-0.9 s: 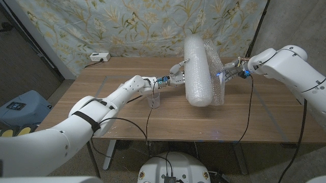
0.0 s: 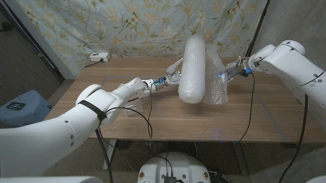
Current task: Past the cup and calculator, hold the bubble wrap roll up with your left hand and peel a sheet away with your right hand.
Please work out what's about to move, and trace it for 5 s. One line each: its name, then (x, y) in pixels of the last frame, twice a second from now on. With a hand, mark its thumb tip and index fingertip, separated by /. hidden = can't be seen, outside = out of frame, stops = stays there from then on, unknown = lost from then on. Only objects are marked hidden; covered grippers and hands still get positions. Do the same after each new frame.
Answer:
bubble wrap roll: (195, 70) (195, 69) (195, 67) (193, 66) (190, 66) stops
left robot hand: (184, 58)/(197, 65) (183, 57)/(197, 64) (182, 56)/(195, 62) (180, 56)/(193, 60) (180, 55)/(192, 60) (181, 54)/(192, 59) (180, 55)/(191, 60) (179, 55)/(190, 60) stops
right robot hand: (218, 74)/(219, 77) (219, 74)/(220, 77) (221, 74)/(222, 76) (222, 74)/(223, 76) (222, 74)/(223, 76) (222, 72)/(223, 74) (224, 71)/(226, 74) (227, 70)/(229, 73) (230, 70)/(232, 72) (234, 69)/(236, 71) (236, 68)/(238, 71)

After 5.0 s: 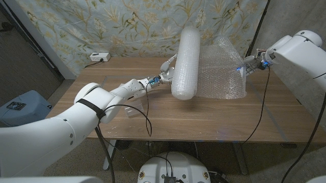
bubble wrap roll: (190, 64) (189, 65) (188, 66) (186, 66) (184, 66) (182, 67) (181, 68) (180, 68) (180, 68) (184, 74) (195, 88)
left robot hand: (177, 54)/(190, 60) (176, 55)/(188, 61) (174, 55)/(187, 62) (173, 56)/(185, 62) (171, 56)/(183, 63) (169, 57)/(181, 64) (168, 58)/(179, 65) (167, 60)/(177, 66) (166, 61)/(174, 66) (166, 64)/(171, 65) (165, 67)/(167, 63)
right robot hand: (236, 68)/(238, 71) (238, 70)/(239, 72) (239, 71)/(241, 73) (240, 72)/(242, 74) (241, 73)/(243, 75) (242, 74)/(244, 76) (243, 74)/(244, 76) (242, 74)/(243, 76) (241, 74)/(242, 76) (239, 74)/(241, 76) (238, 73)/(239, 76)

